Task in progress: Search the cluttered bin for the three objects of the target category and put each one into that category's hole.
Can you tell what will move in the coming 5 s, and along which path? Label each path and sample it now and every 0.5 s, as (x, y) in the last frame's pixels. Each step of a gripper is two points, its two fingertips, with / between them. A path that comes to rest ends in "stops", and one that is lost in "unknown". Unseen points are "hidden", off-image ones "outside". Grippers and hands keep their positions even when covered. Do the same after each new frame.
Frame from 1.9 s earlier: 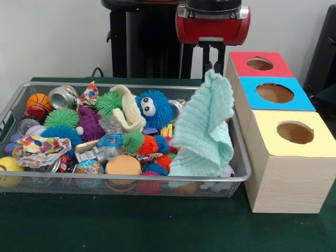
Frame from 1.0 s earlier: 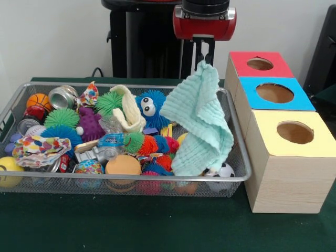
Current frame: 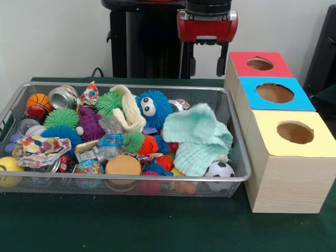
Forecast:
gripper: (214, 75)/(193, 75) (214, 75)/(193, 75) (214, 74)/(192, 74) (182, 70)/(160, 69) (146, 66)/(124, 65) (134, 72)/(111, 71) (136, 92)/(113, 92) (139, 104)/(114, 103) (111, 136)/(86, 134) (86, 165)/(63, 162) (84, 185)/(61, 184)

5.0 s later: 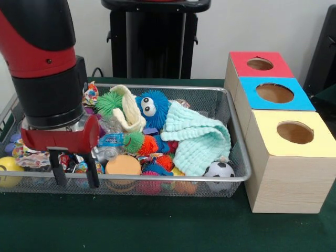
gripper: (85, 185)/(61, 184) (103, 194)/(79, 196) (129, 163)/(105, 167) (131, 141)/(105, 146) (113, 142)/(86, 147) (98, 153)/(70, 159) (118, 157)/(91, 166) (142, 169)/(117, 180) (164, 175)/(140, 187) (163, 135)/(138, 151) (113, 83)/(80, 95)

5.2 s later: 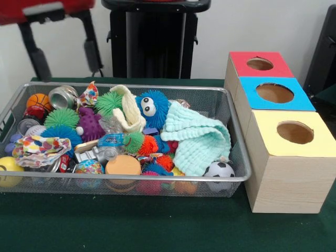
gripper: (87, 73)/(51, 81) (27, 67)/outside (46, 79)/(7, 80) (82, 115)/(45, 117) (113, 150)/(80, 153) (108, 121)/(78, 125) (90, 93)/(62, 97) (88, 85)/(62, 87) (101, 83)/(77, 84) (116, 76)/(93, 75) (123, 89)/(100, 89)

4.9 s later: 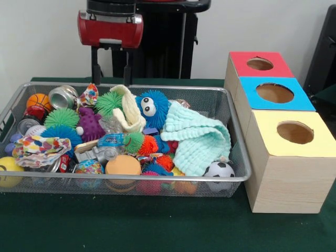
gripper: (120, 83)/(97, 82) (129, 110)/(104, 110) (119, 134)/(92, 135) (148, 174)/(120, 176) (149, 220)/(120, 221) (123, 238)/(95, 238) (110, 203)/(81, 202) (94, 202)/(65, 200) (64, 214)/(36, 211) (57, 229)/(30, 227) (82, 244)/(55, 246)

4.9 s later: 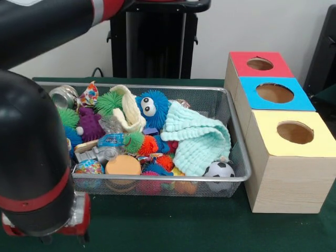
gripper: (76, 241)/(48, 242) (121, 242)/(92, 249) (128, 179)/(102, 193) (94, 145)/(68, 154) (92, 133)/(66, 140) (92, 127)/(68, 134) (88, 126)/(65, 132) (93, 152)/(70, 157) (97, 173)/(75, 178) (96, 175)/(74, 179) (96, 191)/(76, 193)

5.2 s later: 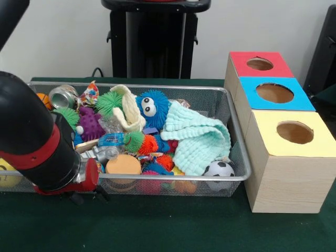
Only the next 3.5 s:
gripper: (101, 202)/(81, 205) (101, 207)/(81, 209) (115, 213)/(95, 215) (143, 191)/(121, 195) (132, 153)/(106, 158) (121, 109)/(93, 115) (108, 118)/(81, 121) (103, 120)/(78, 122)

